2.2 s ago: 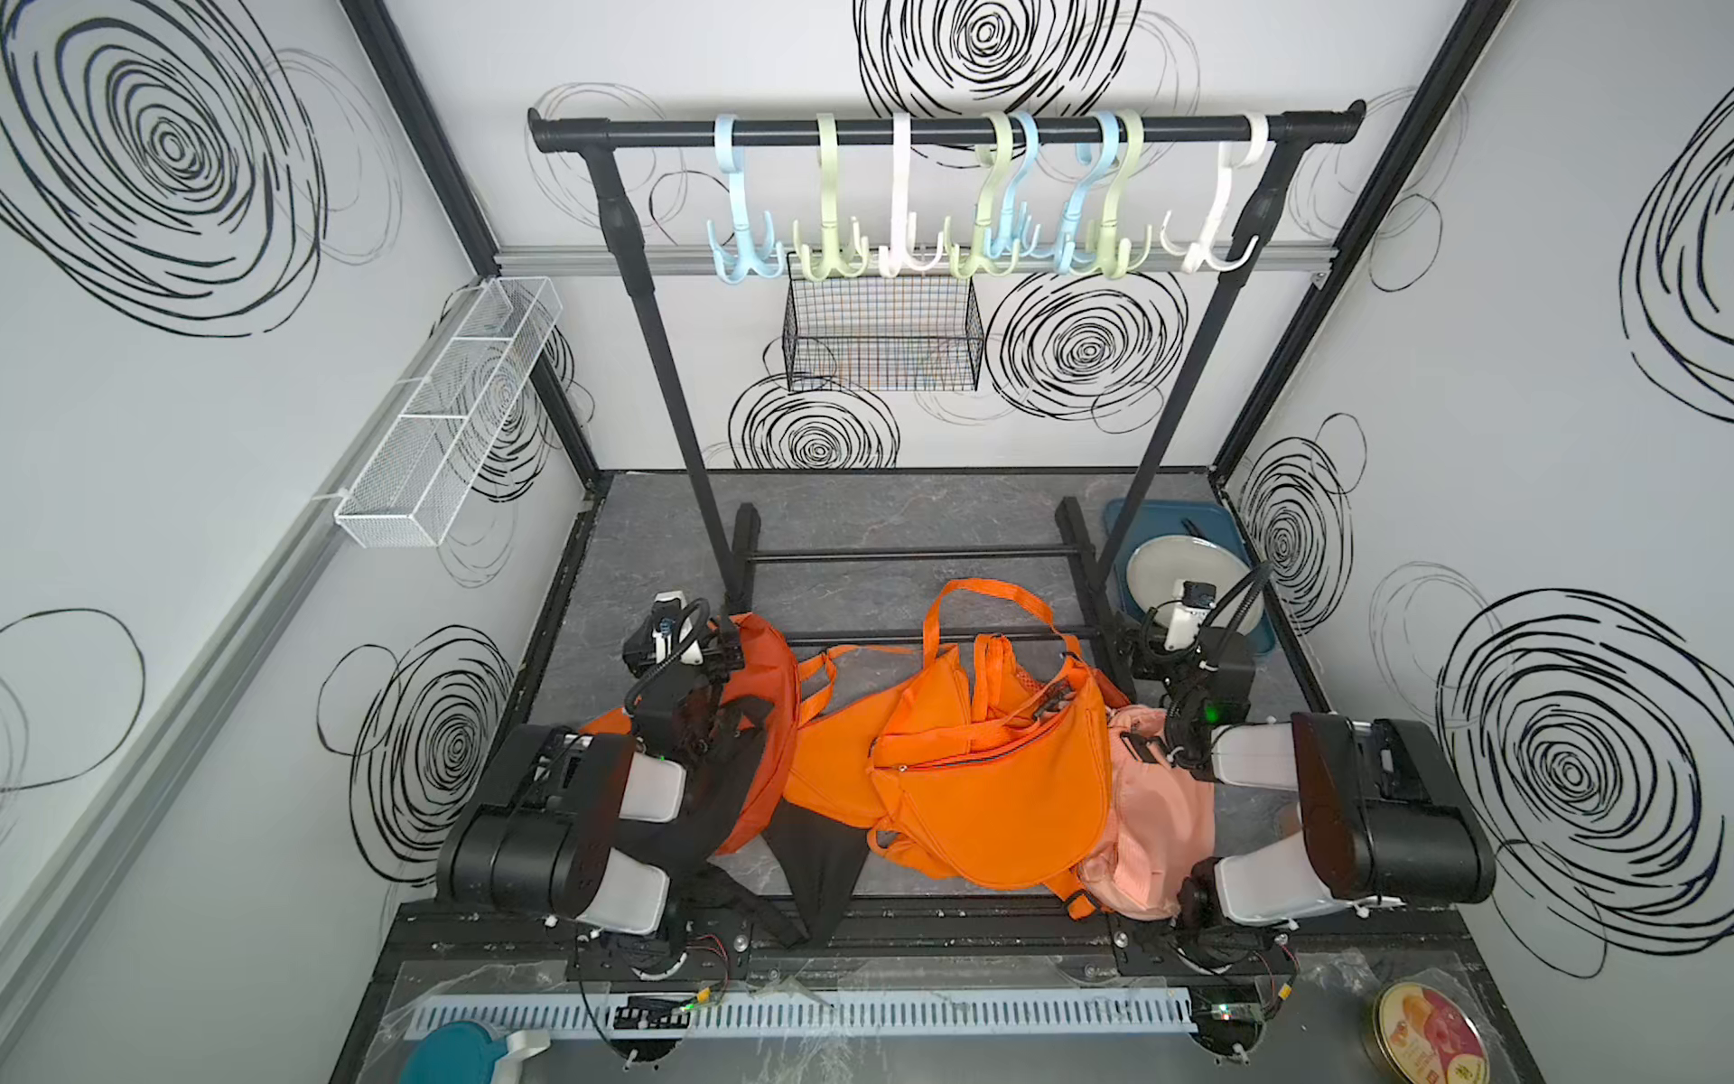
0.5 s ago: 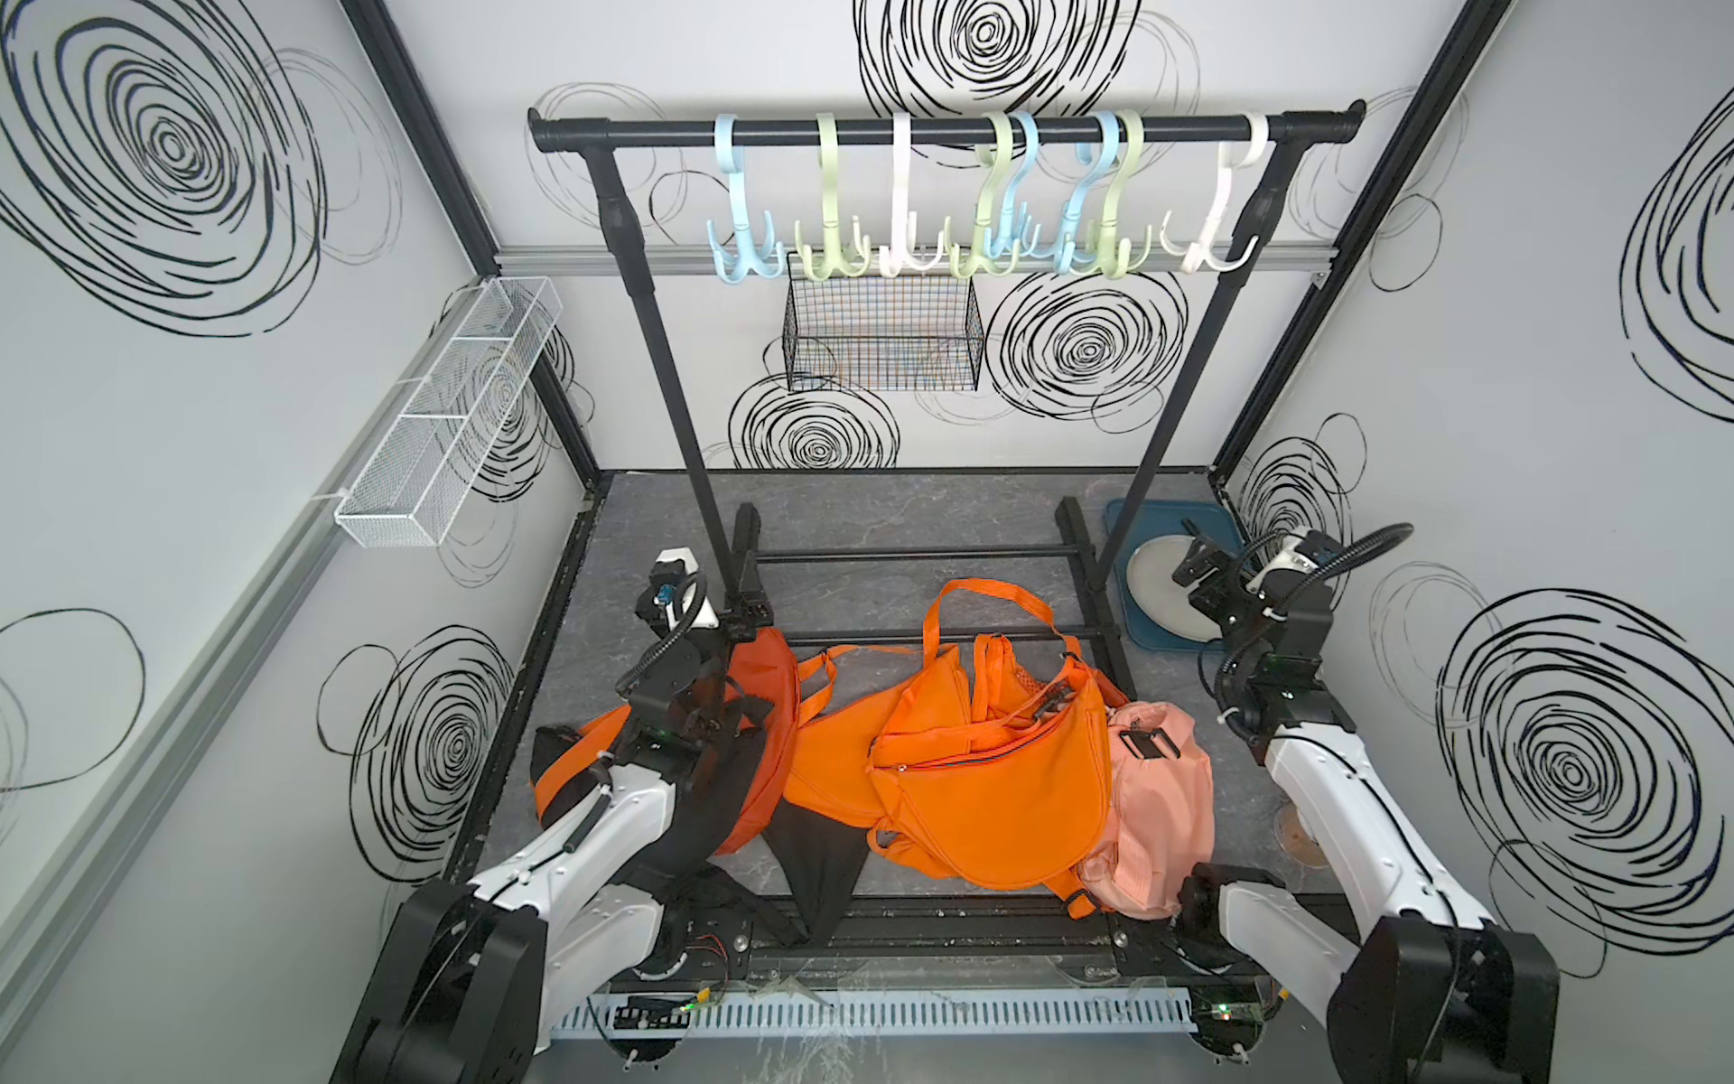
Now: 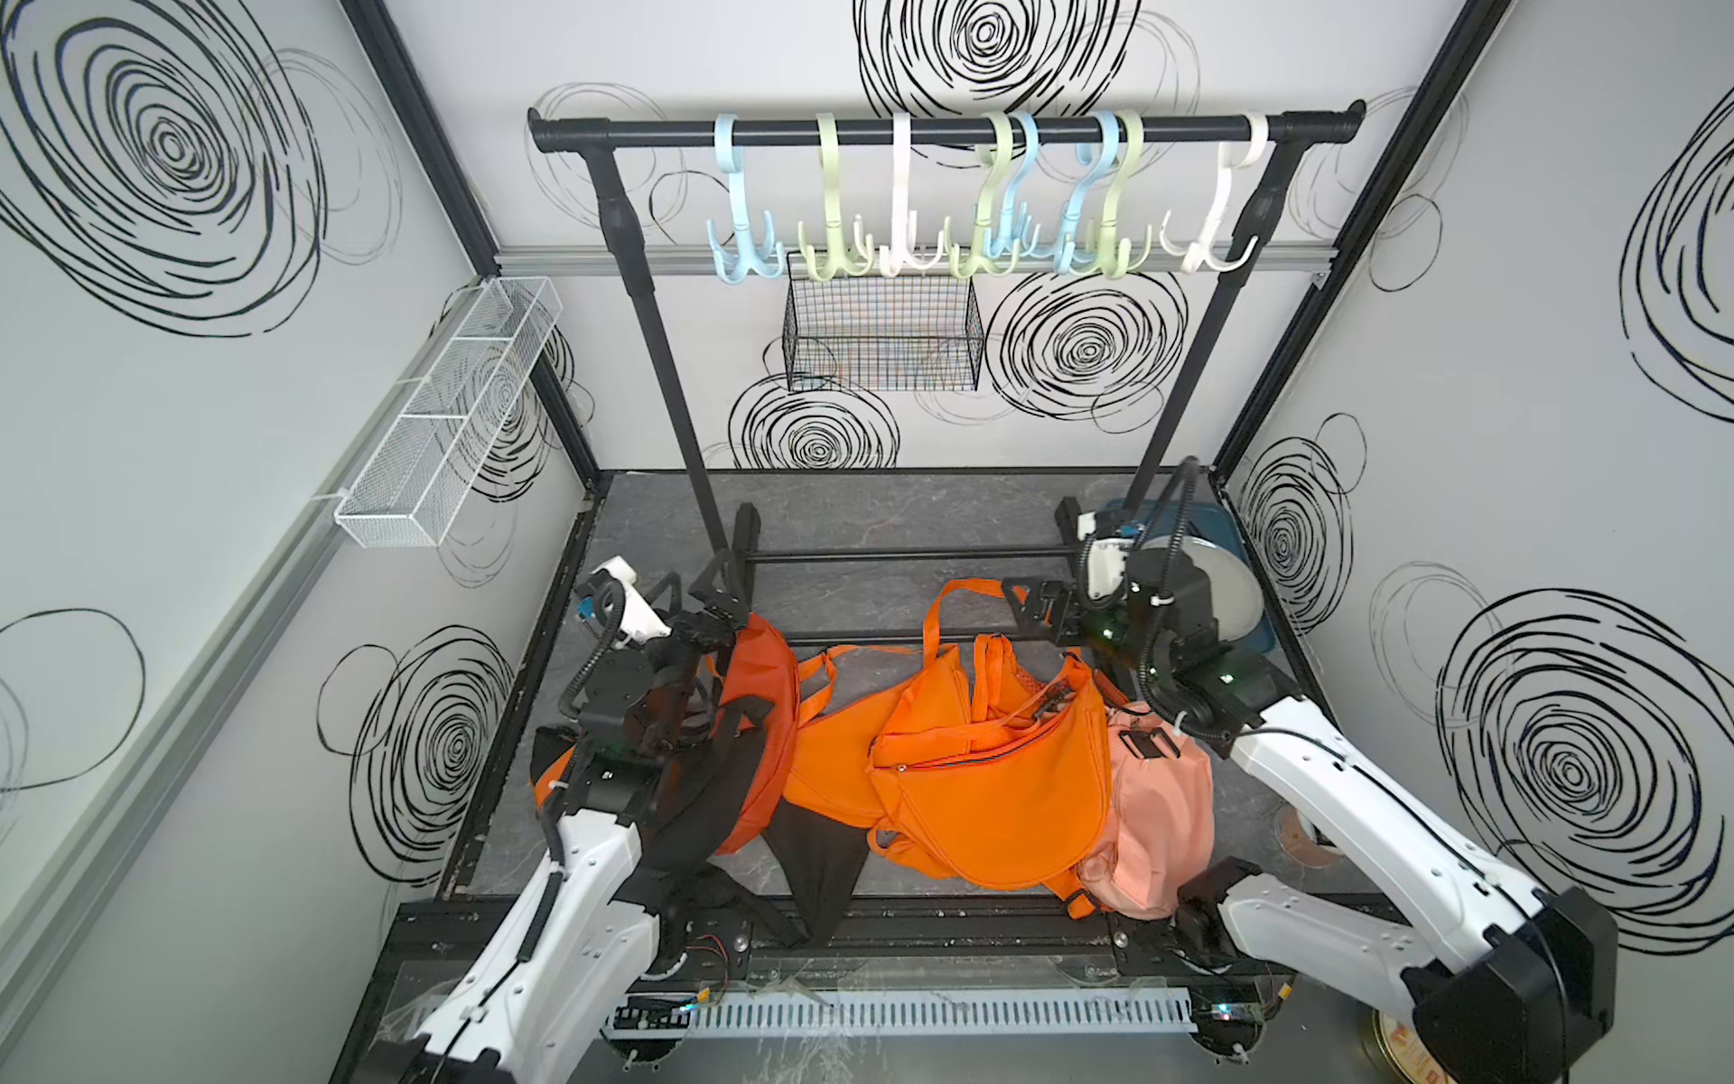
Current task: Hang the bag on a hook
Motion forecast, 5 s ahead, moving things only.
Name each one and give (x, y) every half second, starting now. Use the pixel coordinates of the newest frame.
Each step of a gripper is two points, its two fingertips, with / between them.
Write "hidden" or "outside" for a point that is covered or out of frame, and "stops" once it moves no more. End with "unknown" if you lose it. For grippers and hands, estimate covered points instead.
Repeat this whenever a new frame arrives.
orange crescent bag with black zipper: (994, 780) (994, 780) (994, 780) (994, 780) (994, 780) (997, 779) (1000, 777) (1009, 762) (1041, 694) (1083, 617) (1135, 524)
left gripper: (677, 602)/(732, 583) (807, 672)/(829, 610) (816, 687)/(835, 623) (837, 711)/(856, 654) (921, 764)/(951, 715) (933, 702)/(972, 692) (944, 640)/(994, 669) (970, 577)/(1025, 631) (1051, 509)/(1100, 537) (1118, 437)/(1157, 445) (1124, 359)/(1143, 377)
right gripper: (1005, 588)/(1019, 621) (927, 634)/(943, 615) (932, 602)/(950, 585) (936, 581)/(951, 571) (948, 545)/(962, 537) (983, 547)/(998, 539) (1018, 549)/(1033, 540) (1066, 534)/(1082, 525) (1164, 451)/(1181, 443) (1238, 351)/(1254, 343) (1212, 214)/(1228, 205)

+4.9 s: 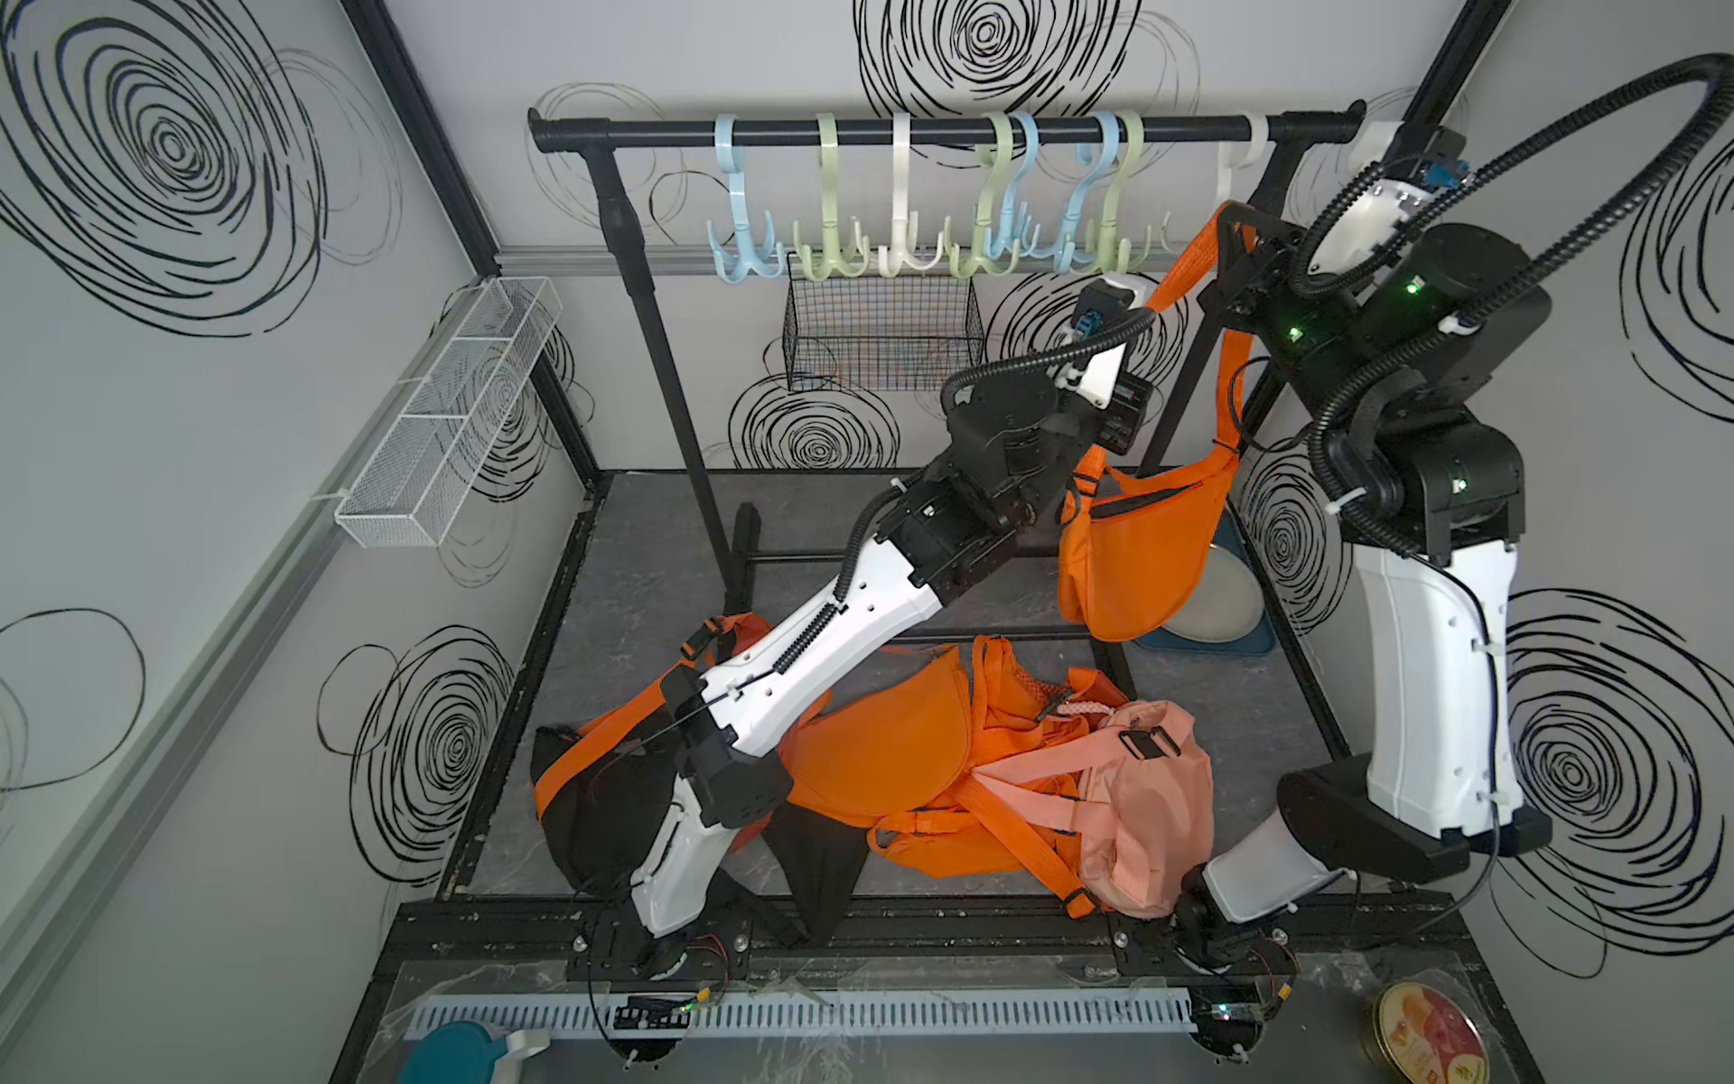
orange crescent bag with black zipper: (1146, 526) (1089, 515) (1095, 525) (1101, 535) (1107, 537) (1113, 537) (1096, 544) (1046, 564) (1054, 556) (1016, 568) (1027, 556)
left gripper: (1127, 363)/(1146, 382) (1114, 341)/(1130, 355) (1111, 345)/(1127, 359) (1109, 349)/(1125, 362) (1116, 350)/(1134, 360) (1126, 352)/(1147, 355) (1130, 350)/(1151, 352) (1124, 344)/(1143, 352) (1095, 320)/(1114, 331) (1082, 332)/(1101, 342) (1074, 328)/(1093, 339)
right gripper: (1217, 217)/(1233, 209) (1192, 201)/(1208, 192) (1182, 209)/(1199, 200) (1172, 218)/(1189, 207) (1199, 234)/(1216, 224) (1235, 252)/(1252, 243) (1242, 297)/(1258, 278) (1203, 382)/(1219, 336) (1067, 504)/(1097, 474) (1079, 480)/(1094, 530) (1059, 477)/(1063, 525)

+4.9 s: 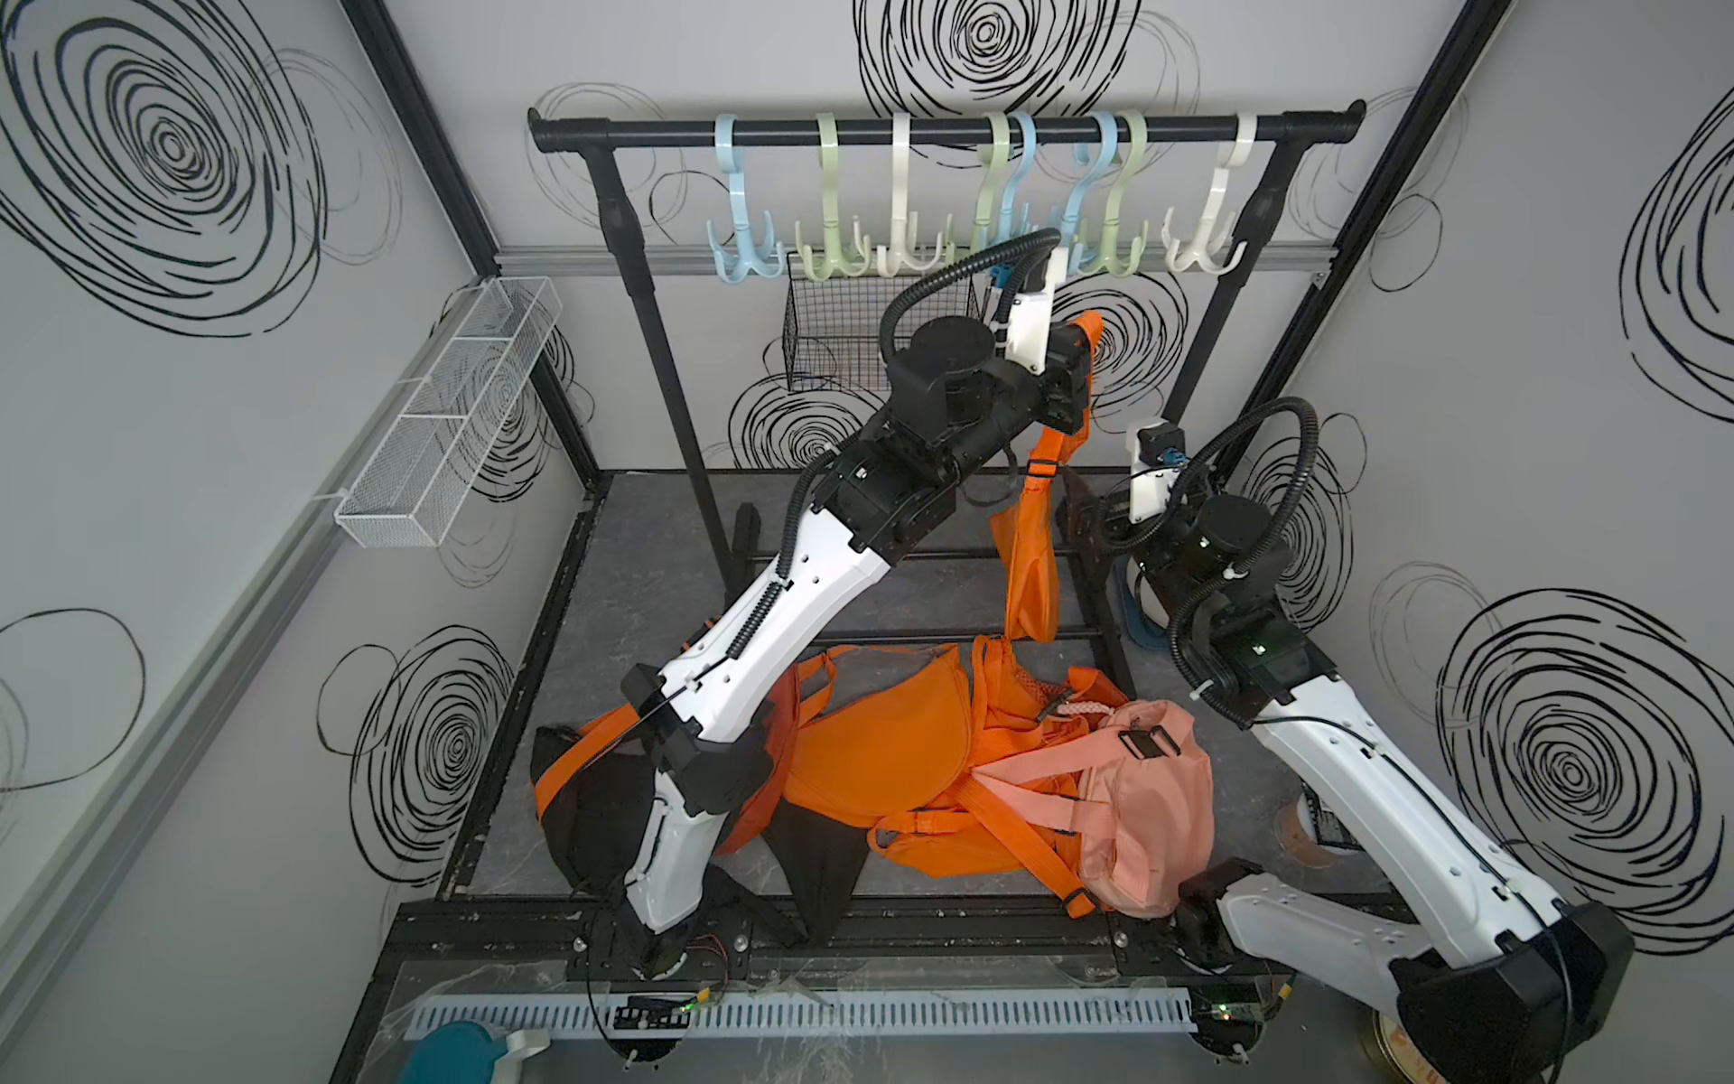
orange crescent bag with black zipper: (1032, 545) (1009, 590) (1006, 589) (1026, 590) (1072, 587) (1118, 584) (1144, 568) (1139, 533) (1150, 519) (1132, 524) (1132, 522)
left gripper: (1073, 328)/(1092, 339) (1074, 329)/(1093, 339) (1070, 336)/(1089, 347) (1078, 350)/(1098, 362) (1092, 366)/(1112, 378) (1105, 381)/(1127, 394) (1117, 383)/(1139, 394) (1125, 364)/(1150, 368) (1123, 359)/(1144, 362) (1116, 355)/(1137, 358) (1111, 350)/(1133, 352)
right gripper: (1059, 480)/(1065, 528) (1053, 474)/(1057, 516) (1043, 487)/(1051, 511) (1076, 461)/(1086, 473) (1152, 399)/(1165, 403) (1228, 338)/(1245, 332) (1271, 284)/(1292, 270) (1264, 242)/(1292, 221) (1244, 225)/(1274, 203) (1233, 225)/(1262, 204) (1227, 227)/(1254, 205)

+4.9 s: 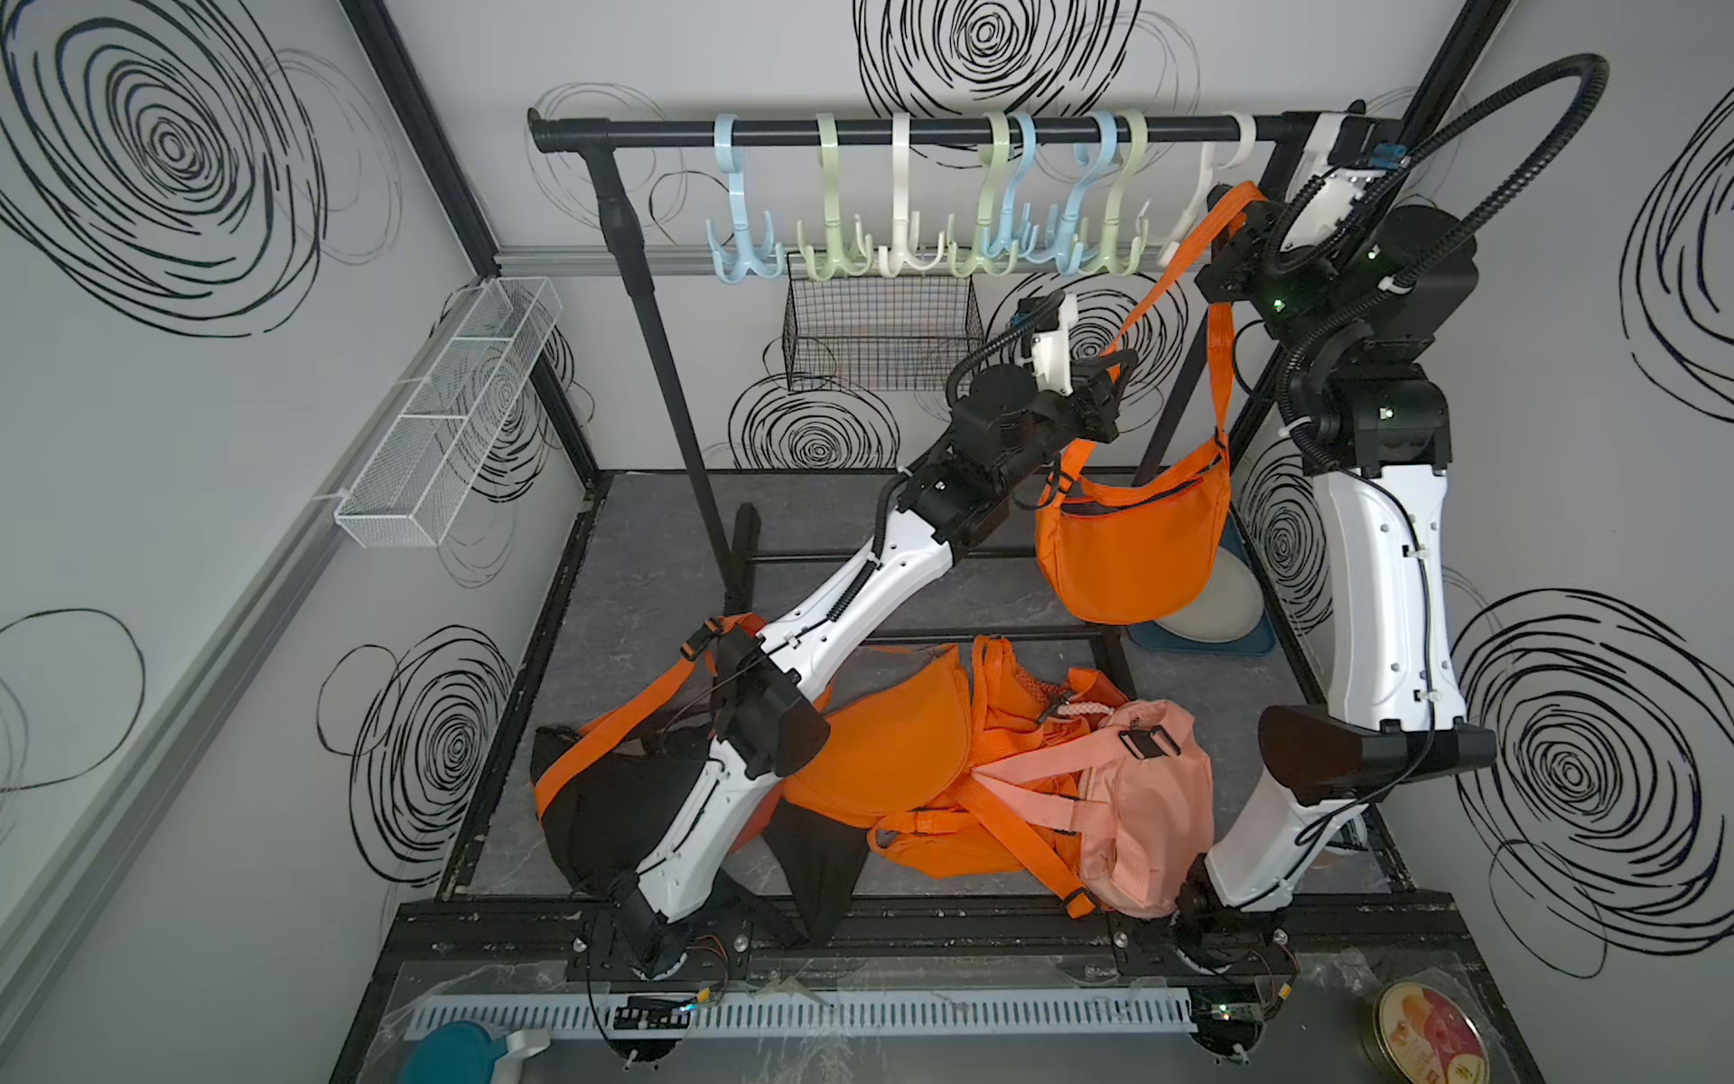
orange crescent bag with black zipper: (1132, 526) (1129, 506) (1124, 504) (1118, 514) (1112, 524) (1119, 528) (1130, 515) (1097, 507) (1096, 517) stops
left gripper: (1114, 355)/(1135, 358) (1100, 328)/(1124, 329) (1096, 323)/(1120, 324) (1099, 333)/(1122, 336) (1102, 342)/(1124, 347) (1108, 347)/(1130, 352) (1097, 328)/(1122, 331) (1092, 328)/(1114, 331) (1087, 338)/(1108, 342) stops
right gripper: (1222, 228)/(1249, 206) (1247, 224)/(1276, 202) (1248, 230)/(1277, 209) (1234, 242)/(1259, 224) (1219, 255)/(1242, 238) (1230, 260)/(1254, 241) (1238, 236)/(1265, 214) (1203, 228)/(1233, 203) (1191, 234)/(1216, 212) (1173, 246)/(1193, 228) (1159, 274)/(1177, 266)

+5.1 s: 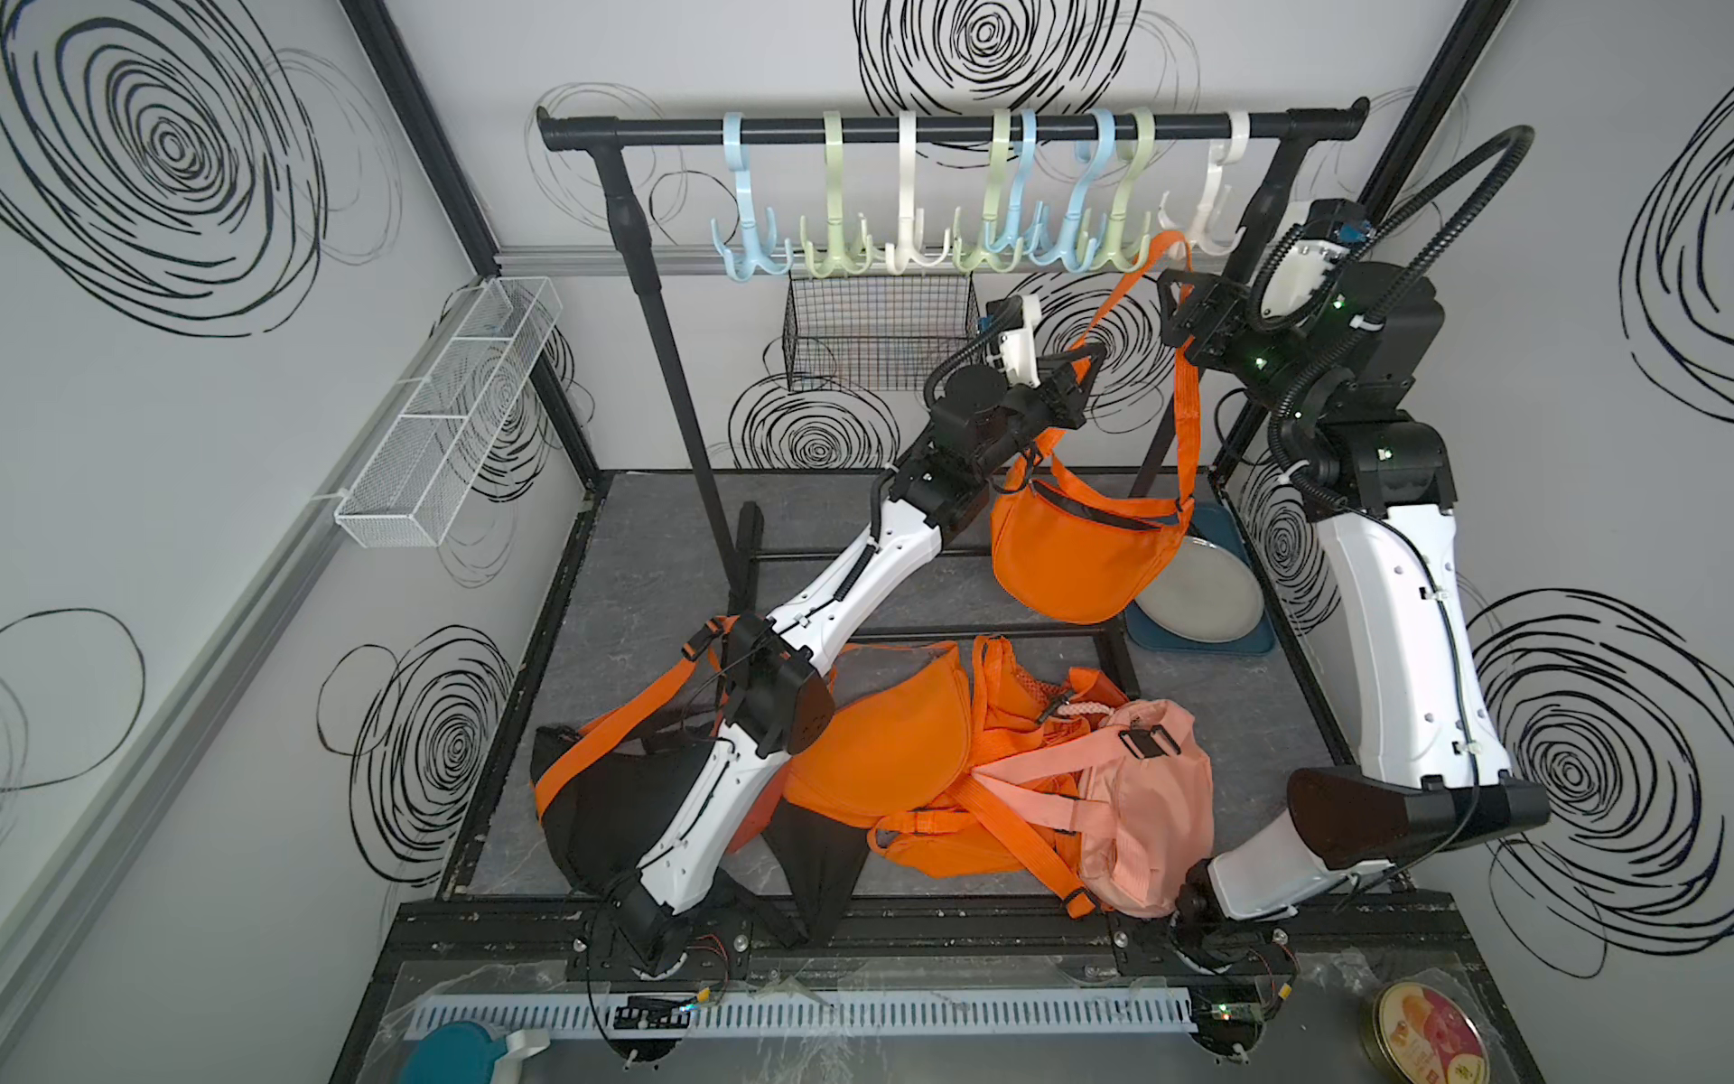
left gripper: (1084, 344)/(1105, 350) (1087, 350)/(1108, 355) (1084, 344)/(1105, 350) (1086, 353)/(1108, 359) (1097, 362)/(1117, 369) (1104, 394)/(1132, 402) (1060, 462)/(1103, 422) (957, 588)/(995, 534) (917, 665)/(950, 615) (889, 660)/(908, 596) (878, 650)/(891, 580)
right gripper: (1160, 282)/(1179, 276) (1173, 317)/(1184, 336) (1198, 257)/(1214, 252) (1175, 287)/(1191, 279) (1177, 301)/(1193, 293) (1205, 310)/(1204, 348) (1248, 307)/(1238, 369) (1133, 526)/(1140, 571) (1027, 667)/(1040, 699) (984, 671)/(994, 703) (970, 672)/(978, 694)

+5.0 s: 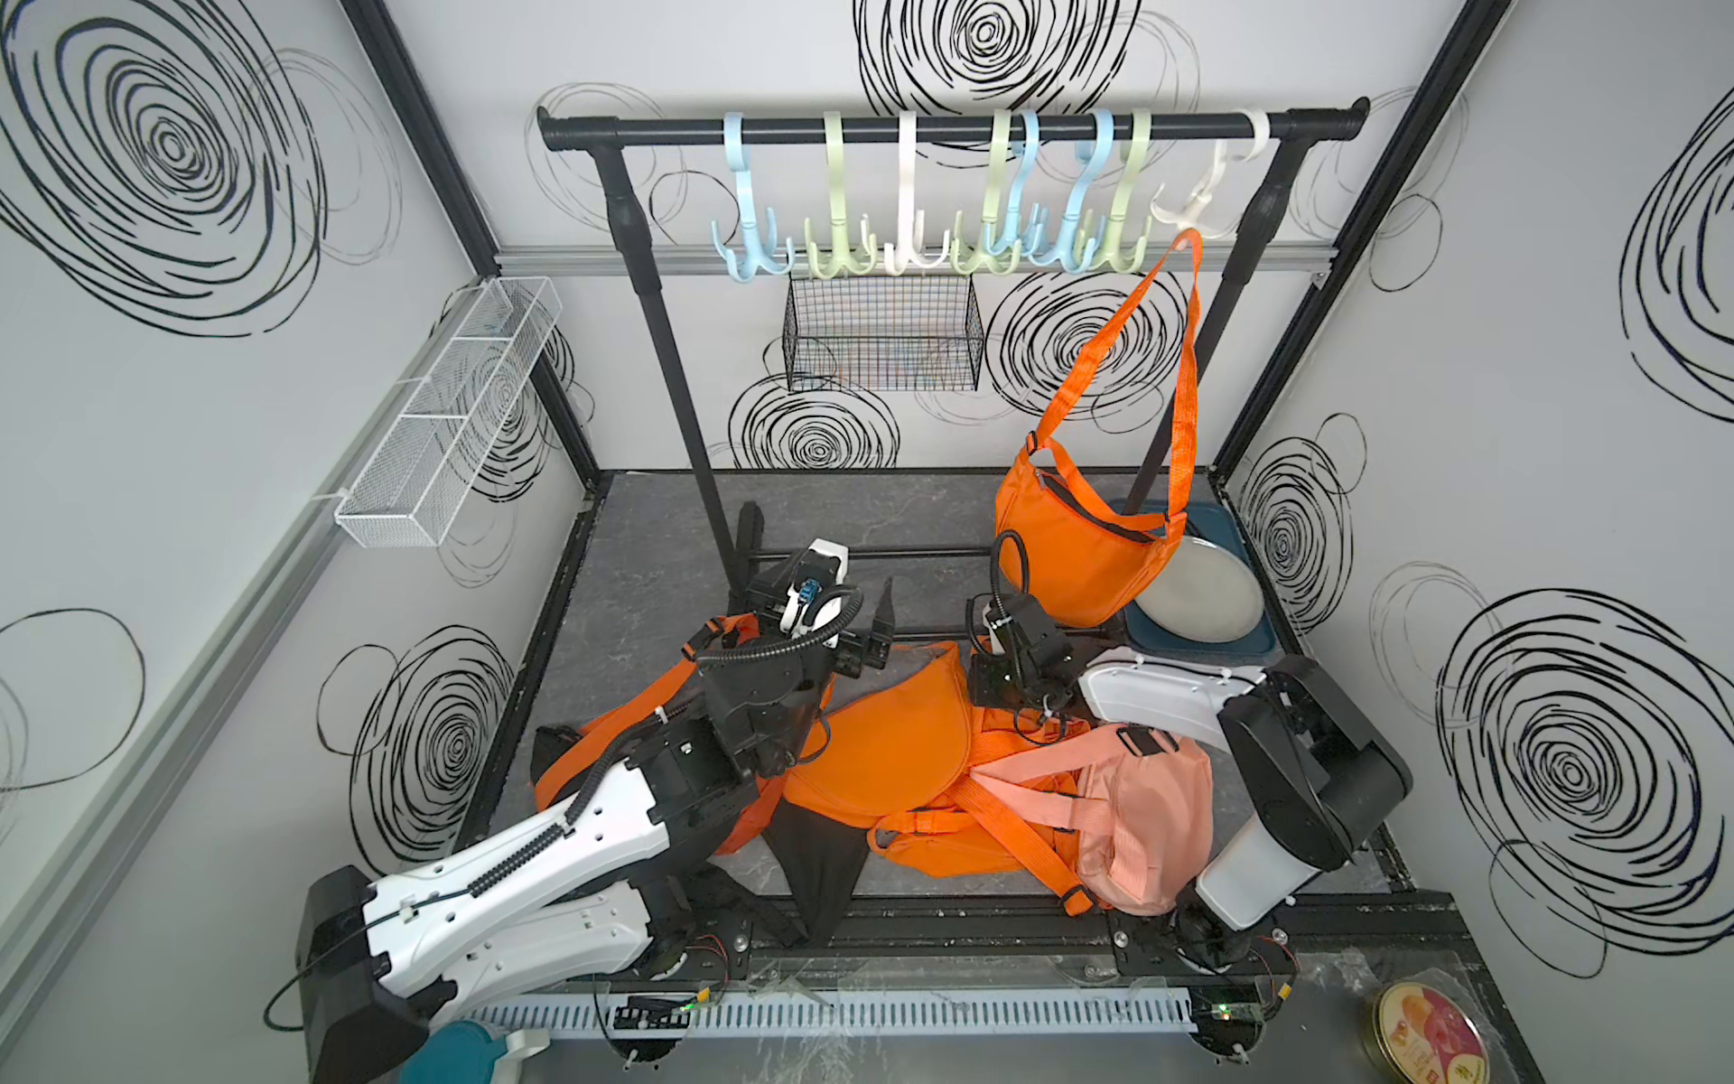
large orange sling bag: (994, 764) (1000, 756) (1016, 677) (1004, 652) (1030, 610) (1063, 592) (1112, 467) (1126, 464) (1130, 471) (1120, 492) (1121, 501)
orange half-moon bag: (878, 748) (878, 745) (870, 718) stops
green plastic hook: (1122, 203) (1122, 203) (1122, 203) (1122, 203) (1122, 203) (1122, 203) (1122, 203) (1122, 203) (1117, 201) (1136, 202) (1169, 201)
left gripper: (878, 650)/(891, 580) (883, 659)/(905, 588) (959, 748)/(1002, 691) (968, 694)/(1002, 644) (965, 621)/(984, 599) (999, 535)/(1018, 520) (1064, 381)/(1086, 377) (1075, 351)/(1099, 353) (1076, 368)/(1100, 369) (1077, 389)/(1102, 392) (1082, 414)/(1110, 408)
right gripper: (970, 672)/(978, 694) (992, 602)/(1005, 596) (1008, 520)/(1024, 515) (1037, 493)/(1051, 486) (1067, 469)/(1081, 461) (1115, 384)/(1132, 376) (1188, 220)/(1204, 212) (1155, 195)/(1172, 187) (1130, 214)/(1146, 206) (1150, 255)/(1166, 247) (1189, 294)/(1189, 330)

